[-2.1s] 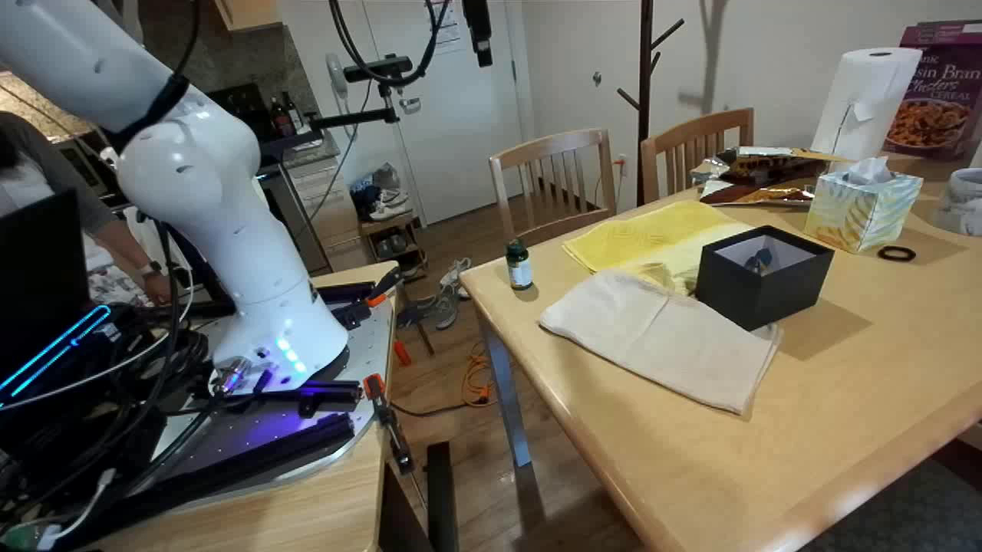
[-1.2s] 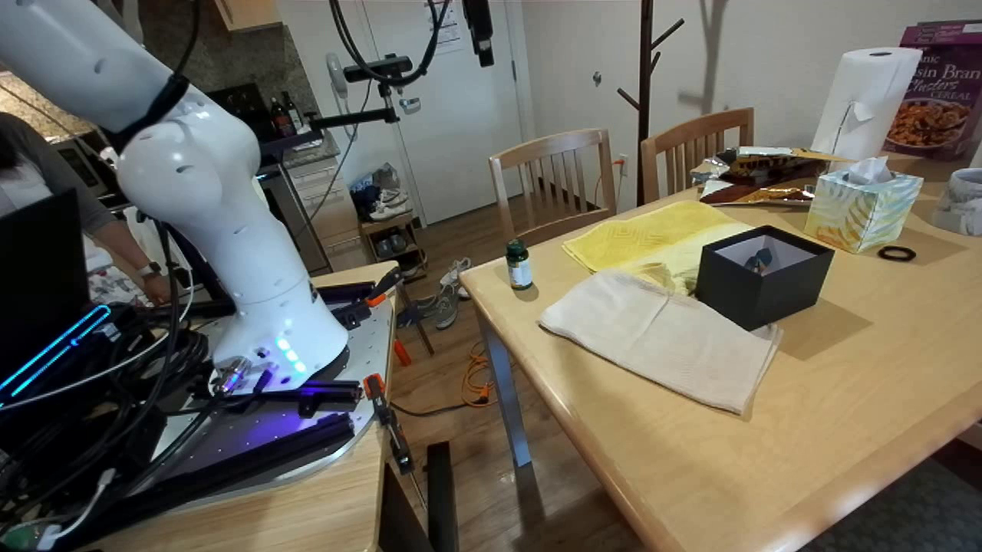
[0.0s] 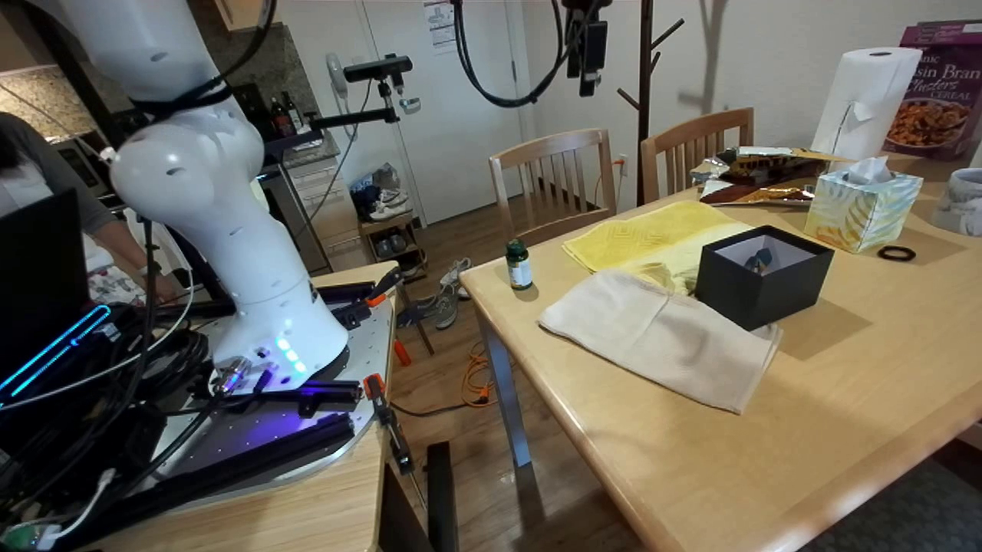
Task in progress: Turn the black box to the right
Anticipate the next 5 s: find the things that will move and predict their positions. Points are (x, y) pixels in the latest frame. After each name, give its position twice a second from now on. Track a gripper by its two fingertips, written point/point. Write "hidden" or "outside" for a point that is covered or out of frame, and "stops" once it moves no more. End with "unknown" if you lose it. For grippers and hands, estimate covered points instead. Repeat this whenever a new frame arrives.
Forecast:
gripper: (585, 95)/(574, 79) (590, 151)/(577, 134) (597, 151)/(585, 134) (609, 158)/(600, 138) (664, 199)/(654, 174) (673, 212)/(664, 191) (667, 205)/(656, 185) (731, 213)/(711, 196) (742, 239)/(724, 218) (716, 268)/(698, 243) (698, 264)/(679, 244)

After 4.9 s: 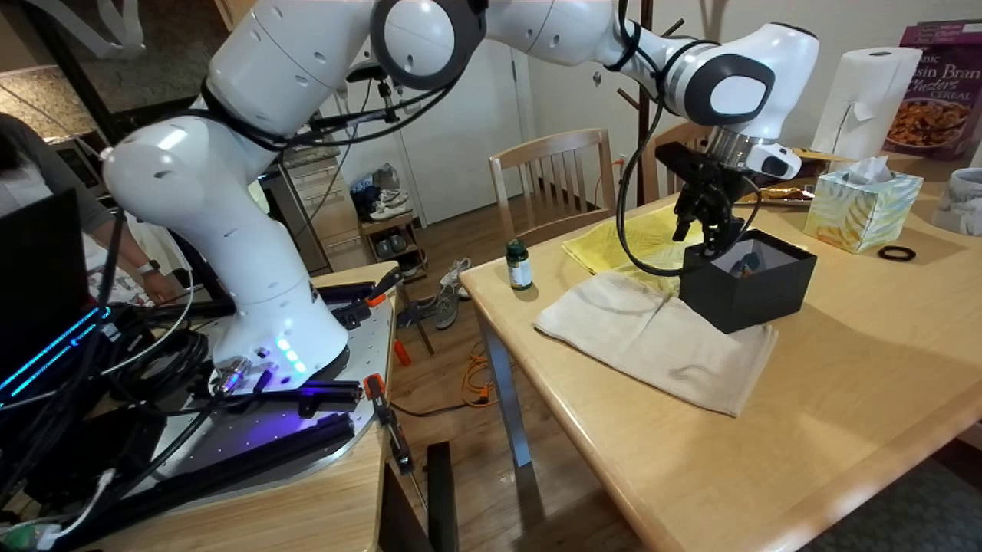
black open box: (747, 279) (747, 279) (753, 279) (766, 267) (775, 241) (787, 226) (805, 229) (777, 287) (767, 293) (748, 278) (751, 278)
gripper: (699, 265)/(678, 243) (695, 260)/(684, 250) (697, 256)/(696, 255) (711, 245)/(710, 245) (720, 212)/(720, 211) (744, 188)/(744, 186) (782, 180)/(783, 178) (767, 241)/(768, 240) (755, 255)/(759, 253) (730, 264)/(752, 252) (737, 247)/(772, 222)

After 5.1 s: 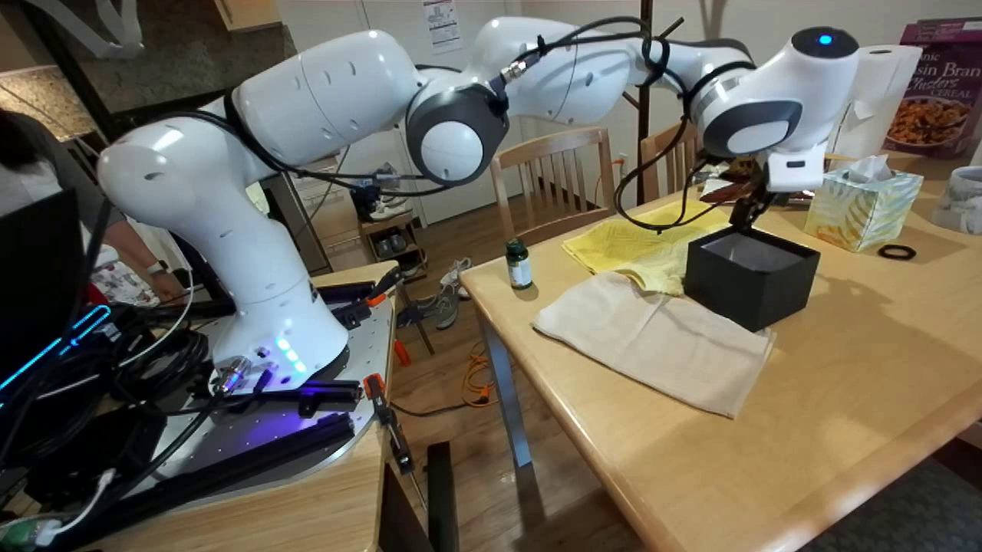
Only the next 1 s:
gripper: (743, 234)/(778, 208) (773, 126)/(806, 91) (732, 106)/(760, 81)

